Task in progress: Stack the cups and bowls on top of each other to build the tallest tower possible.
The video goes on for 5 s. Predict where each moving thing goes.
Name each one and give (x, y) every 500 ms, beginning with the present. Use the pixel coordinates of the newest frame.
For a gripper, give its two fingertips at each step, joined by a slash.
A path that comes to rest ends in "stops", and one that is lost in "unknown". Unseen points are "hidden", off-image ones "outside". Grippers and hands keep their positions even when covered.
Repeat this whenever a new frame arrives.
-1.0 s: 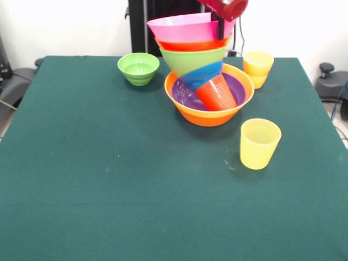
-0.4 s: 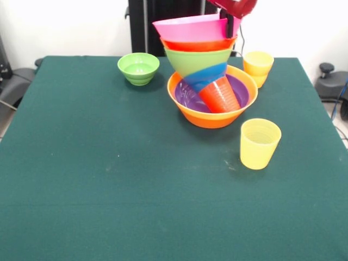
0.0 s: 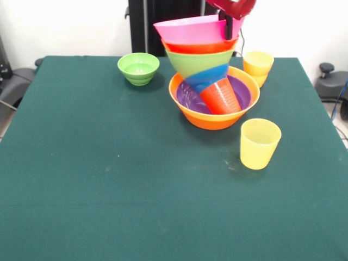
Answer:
pink bowl: (198, 34) (190, 40) (182, 45) (179, 46) stops
red bowl: (200, 51) (193, 58) (188, 64) (185, 65) stops
large green bowl: (200, 62) (195, 68) (191, 73) (190, 75) stops
blue bowl: (206, 77) (204, 82) (203, 85) stops
red-orange cup: (220, 97) (222, 101) (222, 102) (223, 102) (224, 102) stops
gripper: (226, 40)/(226, 40) (218, 47)/(218, 47) (211, 55)/(211, 55) (207, 60)/(207, 60) (220, 64)/(205, 55) (227, 51)/(211, 42) (233, 28)/(217, 19) (237, 5)/outside (238, 2)/outside outside outside

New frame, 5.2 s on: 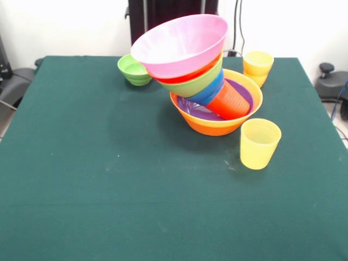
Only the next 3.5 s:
gripper: outside outside (102, 52)/(83, 39) (90, 86)/(72, 68) (102, 83)/(82, 64) (129, 79)/(105, 62) (238, 103)/(202, 85) (262, 139)/(226, 119)

